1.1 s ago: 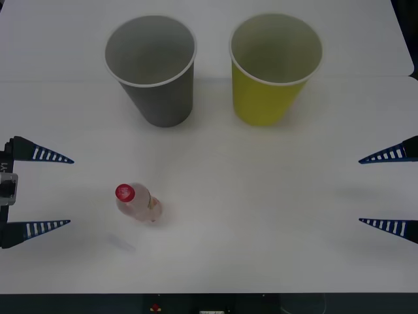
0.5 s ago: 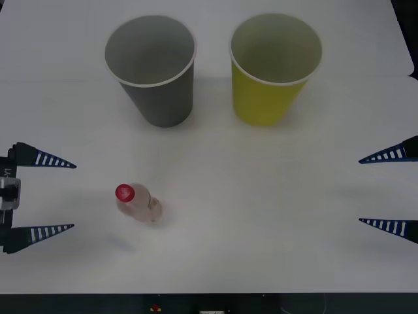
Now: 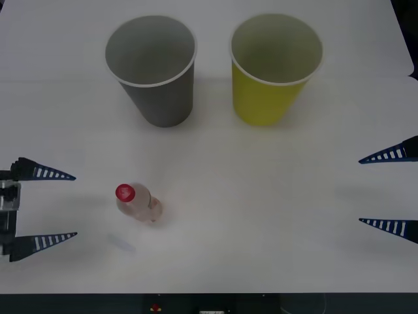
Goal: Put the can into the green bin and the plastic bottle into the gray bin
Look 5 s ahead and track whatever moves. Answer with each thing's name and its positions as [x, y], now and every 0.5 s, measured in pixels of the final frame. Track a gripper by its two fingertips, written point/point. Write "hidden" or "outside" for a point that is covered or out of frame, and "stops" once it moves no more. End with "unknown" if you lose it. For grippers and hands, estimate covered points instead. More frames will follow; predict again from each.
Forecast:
plastic bottle with red cap: [138, 202] [138, 202] [138, 202] [138, 202] [138, 202] [138, 202] [139, 201] [140, 199] [137, 191] [128, 168] [113, 133]
robot's left gripper: [76, 232]/[76, 181] [91, 234]/[88, 185] [104, 224]/[98, 179] [123, 223]/[116, 181] [146, 220]/[139, 179] [157, 218]/[149, 177] [159, 209]/[155, 190] [159, 205]/[157, 196] [151, 205]/[150, 195] [143, 186]/[140, 177] [134, 154]/[129, 147]

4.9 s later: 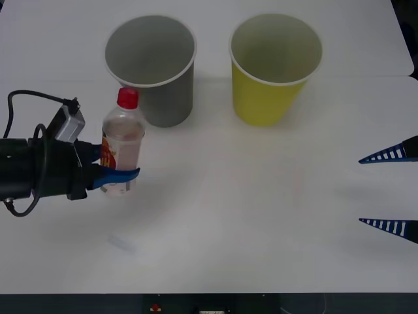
plastic bottle with red cap: [122, 145] [90, 102] [80, 47] [113, 19] [136, 10] [152, 38] [144, 77] [148, 80] [152, 84] [155, 87] [155, 87]
robot's left gripper: [139, 164]/[134, 156] [106, 127]/[99, 121] [103, 74]/[96, 69] [134, 40]/[127, 36] [152, 30]/[144, 27] [165, 37]/[142, 26] [164, 46]/[138, 29] [141, 90]/[119, 60] [118, 156]/[103, 112] [96, 212]/[95, 158] [103, 226]/[102, 172]

